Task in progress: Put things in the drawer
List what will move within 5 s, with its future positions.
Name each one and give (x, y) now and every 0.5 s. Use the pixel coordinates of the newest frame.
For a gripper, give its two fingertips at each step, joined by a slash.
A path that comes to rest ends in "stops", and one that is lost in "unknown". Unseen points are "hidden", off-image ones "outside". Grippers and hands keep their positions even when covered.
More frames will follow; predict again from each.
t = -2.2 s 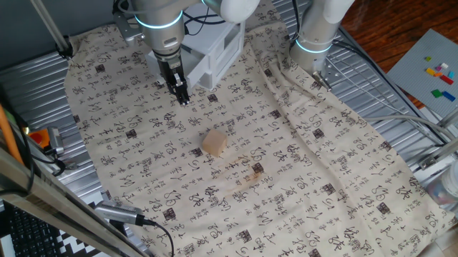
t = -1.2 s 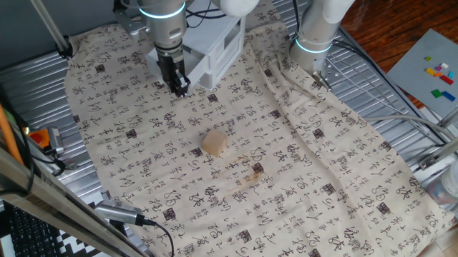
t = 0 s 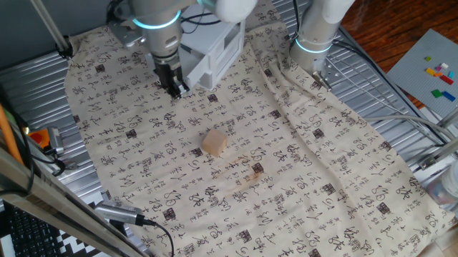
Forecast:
gripper: (176, 99)/(176, 99) (175, 101)/(175, 101) (174, 101)/(174, 101) (174, 100)/(174, 100) (180, 105)/(180, 105) (208, 129)/(197, 122) (212, 132)/(196, 123) (211, 133)/(196, 123) (211, 133)/(196, 124) (227, 139)/(206, 127) (228, 142)/(208, 130)

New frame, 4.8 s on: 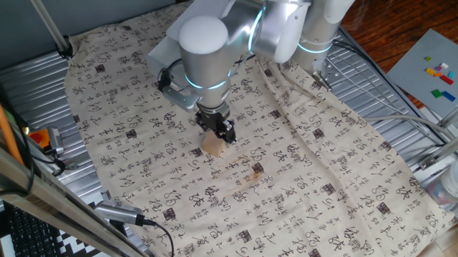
wooden block: (215, 143) (215, 143) (215, 143) (215, 143) (215, 143) (215, 143) (214, 143) (213, 140) (208, 131) (204, 121) (199, 111)
gripper: (227, 142)/(207, 130) (226, 143)/(206, 131) (225, 141)/(205, 129) (225, 141)/(205, 129) (223, 143)/(204, 132) (223, 146)/(203, 134) (222, 148)/(204, 137) (218, 147)/(205, 138) (209, 129)/(195, 121) (202, 109)/(187, 103) (204, 105)/(188, 100)

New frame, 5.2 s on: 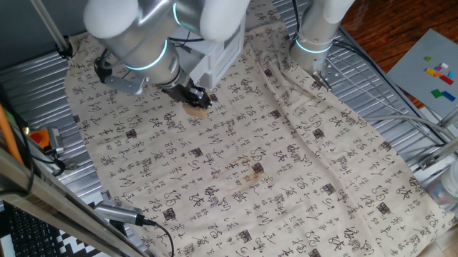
wooden block: (197, 106) (197, 106) (193, 97) (187, 84) (183, 75) (179, 68) (175, 62) (177, 62) (182, 61) stops
gripper: (204, 106)/(187, 101) (204, 107)/(189, 99) (203, 108)/(188, 99) (195, 85)/(180, 78) (186, 66)/(170, 60) (184, 61)/(167, 56) (182, 62)/(165, 58) (187, 59)/(170, 54) (191, 56)/(174, 53) stops

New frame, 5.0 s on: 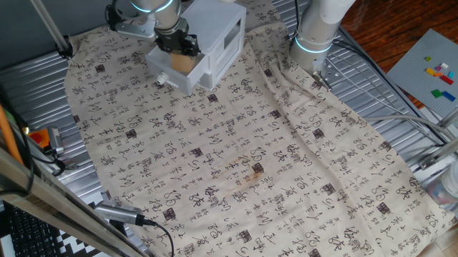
white drawer with white knob: (179, 66) (179, 66) (179, 66) (179, 66) (178, 66) (178, 66) (178, 66) (178, 66) (179, 66) (180, 64) (186, 58)
gripper: (191, 56)/(174, 54) (192, 56)/(175, 54) (192, 57)/(175, 55) (192, 57)/(174, 55) (193, 57)/(175, 54) (187, 64)/(178, 61) (177, 78)/(177, 78) (172, 86)/(172, 86) (169, 86)/(169, 86) (174, 78)/(174, 78) (178, 73)/(178, 73)

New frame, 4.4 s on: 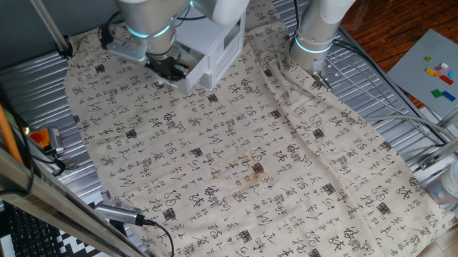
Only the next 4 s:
white drawer with white knob: (179, 66) (185, 59) (190, 53) (196, 47) (200, 43) stops
gripper: (173, 80)/(173, 80) (175, 77)/(175, 77) (183, 71)/(183, 71) (190, 66)/(190, 66) (195, 62)/(195, 62) (196, 61)/(196, 61) (196, 62)/(196, 62) (192, 74)/(192, 74) (197, 97)/(197, 97)

